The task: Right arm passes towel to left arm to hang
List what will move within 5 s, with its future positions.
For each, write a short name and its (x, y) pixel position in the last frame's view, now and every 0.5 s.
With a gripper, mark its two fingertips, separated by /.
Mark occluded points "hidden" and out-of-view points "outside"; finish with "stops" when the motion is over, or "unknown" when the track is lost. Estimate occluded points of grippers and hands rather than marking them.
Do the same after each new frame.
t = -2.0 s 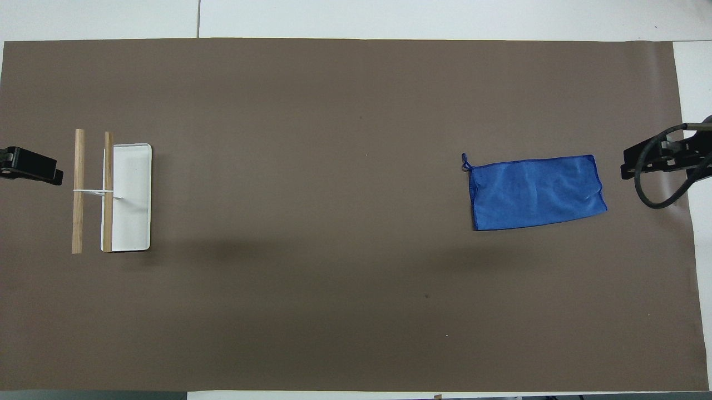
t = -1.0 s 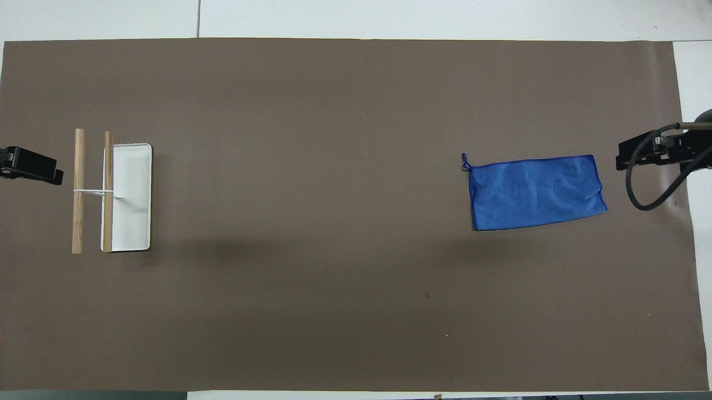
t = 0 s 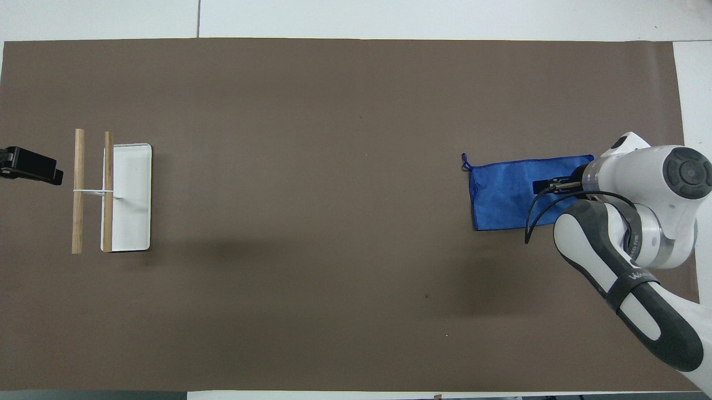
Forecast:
blue towel: (536, 192) (535, 192) (523, 190) (468, 165) (379, 132) (279, 122) (234, 137) (219, 140) (200, 143) (199, 142) (203, 137)
robot's left gripper: (57, 178)/outside (57, 178)/outside (57, 178)/outside (57, 178)/outside (57, 178)/outside (57, 178)/outside (60, 178)/(1, 176) (100, 150)/(55, 178) (174, 134)/(159, 185) (180, 123)/(183, 173) (191, 140)/(193, 151)
robot's right gripper: (576, 183)/(537, 187) (563, 183)/(534, 189) (540, 185)/(538, 185) (486, 151)/(484, 151) (395, 102)/(394, 101) (295, 97)/(294, 95) (253, 111)/(253, 108) (235, 112)/(235, 109) (211, 122)/(210, 120) stops

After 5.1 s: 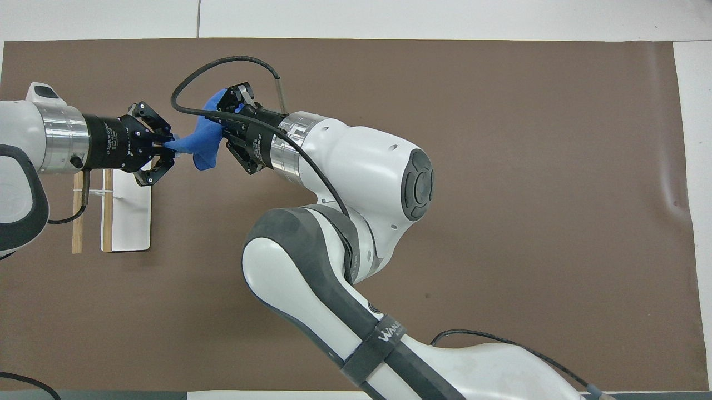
blue towel: (204, 136) (203, 151) (191, 149) (141, 158) (92, 169) (81, 170) (87, 169) (97, 168) (108, 168) stops
robot's left gripper: (190, 143)/(191, 146) (185, 138)/(185, 139) (155, 135)/(155, 136) (92, 139)/(92, 140) (22, 151)/(21, 152) (1, 164)/(0, 165) (31, 169)/(30, 170) (39, 144)/(26, 165) (49, 107)/(11, 135) (109, 112)/(60, 127) (107, 164)/(52, 170)
robot's right gripper: (211, 119)/(211, 117) (240, 110)/(232, 87) (380, 100)/(349, 70) (468, 126)/(433, 114) (569, 151)/(523, 146) (653, 179)/(596, 171) (705, 172)/(640, 172) (696, 171)/(632, 169) stops

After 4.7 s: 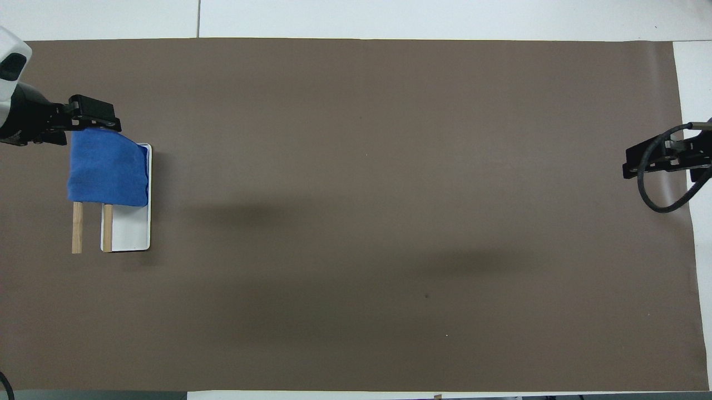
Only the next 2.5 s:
robot's left gripper: (116, 128)/(65, 140) (101, 167)/(45, 172) (97, 163)/(39, 167) stops

